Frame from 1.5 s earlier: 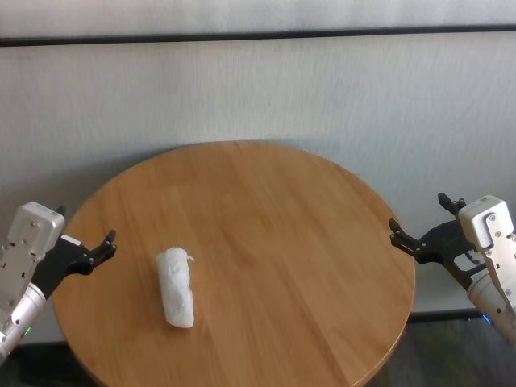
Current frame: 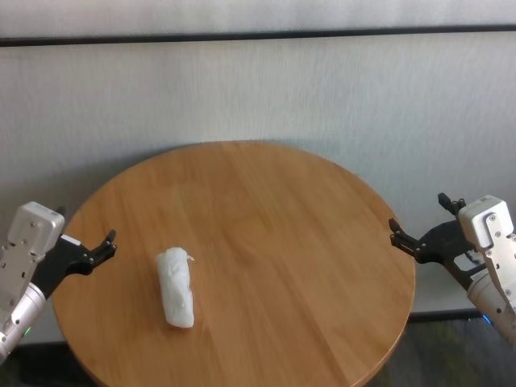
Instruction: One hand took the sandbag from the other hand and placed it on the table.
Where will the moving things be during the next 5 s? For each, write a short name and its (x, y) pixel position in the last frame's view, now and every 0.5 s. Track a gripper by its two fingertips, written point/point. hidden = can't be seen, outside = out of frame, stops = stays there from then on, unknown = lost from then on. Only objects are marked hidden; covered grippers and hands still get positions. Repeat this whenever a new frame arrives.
robot's left gripper: (66, 200)/(112, 224) (70, 209)/(115, 235) (89, 237)/(133, 256) (122, 258)/(166, 270) (152, 266)/(197, 282) (156, 273)/(201, 288) (160, 276)/(206, 288) (159, 280)/(204, 291) (156, 283)/(201, 294) (154, 279)/(199, 291) (156, 279)/(197, 290)

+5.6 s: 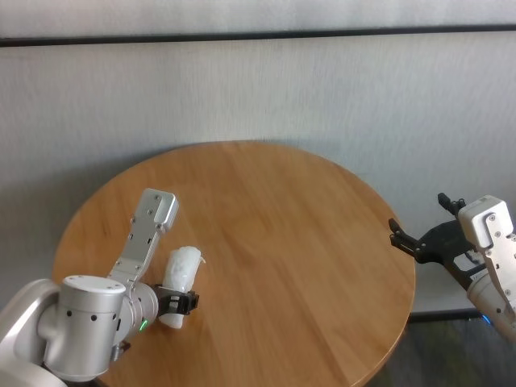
white sandbag: (179, 286) (181, 286) (182, 286) (187, 280) (212, 246) (260, 201) (263, 202) stops
robot's left gripper: (162, 281)/(191, 289) (165, 282)/(188, 288) (166, 283)/(187, 288) (170, 280)/(189, 285) (198, 241)/(216, 247) (240, 201)/(258, 209) (249, 199)/(267, 208) stops
robot's right gripper: (390, 223)/(434, 200) (390, 223)/(434, 200) (390, 223)/(434, 200) (390, 223)/(434, 200) (390, 223)/(434, 200) (390, 223)/(434, 200) (388, 223)/(431, 200) (361, 204)/(404, 182) (330, 192)/(369, 178) (317, 193)/(344, 194) (298, 192)/(320, 202)

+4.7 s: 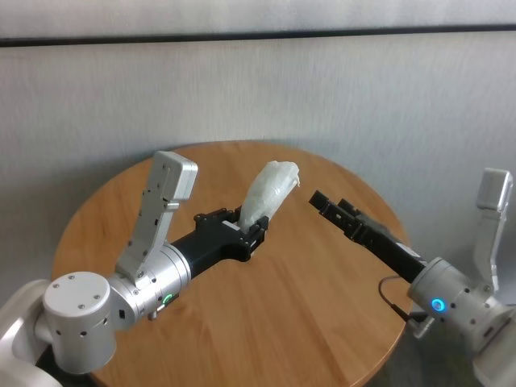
robot's right gripper: (311, 193)/(335, 199) (289, 191)/(311, 201) (269, 189)/(291, 199) (258, 185)/(280, 195) (252, 183)/(273, 193) (251, 183)/(271, 192) (254, 184)/(269, 191) (256, 185)/(268, 190) (257, 184)/(269, 189) (258, 182)/(270, 188) (261, 180)/(273, 186)

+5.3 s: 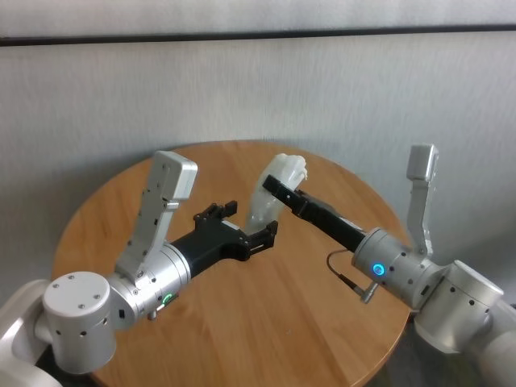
white sandbag: (272, 197) (316, 179) (356, 187) (381, 205) (380, 213) (371, 219) (363, 228) (354, 233) (342, 228) stops
robot's left gripper: (228, 193)/(266, 210) (187, 178)/(233, 193) (164, 167)/(214, 177) (169, 163)/(219, 174) (172, 163)/(222, 175) (171, 163)/(221, 175) (170, 163)/(221, 175) (170, 163)/(221, 175) (170, 163)/(221, 175) (170, 163)/(221, 175) (167, 166)/(217, 176)
robot's right gripper: (270, 177)/(283, 182) (307, 164)/(321, 168) (344, 169)/(360, 171) (363, 189)/(381, 190) (361, 199)/(381, 198) (352, 207)/(372, 204) (346, 218)/(365, 214) (343, 225)/(362, 220) (339, 225)/(366, 219) (336, 225)/(370, 218) (324, 214)/(358, 204)

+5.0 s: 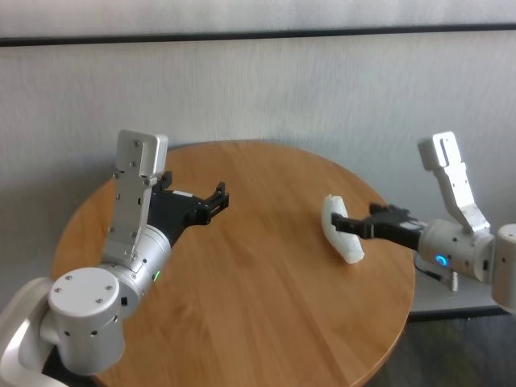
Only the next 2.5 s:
robot's left gripper: (167, 166)/(217, 176) (157, 170)/(208, 178) (159, 172)/(210, 180) stops
robot's right gripper: (324, 214)/(358, 204) (277, 190)/(312, 175) (236, 186)/(271, 170) (230, 191)/(265, 175) stops

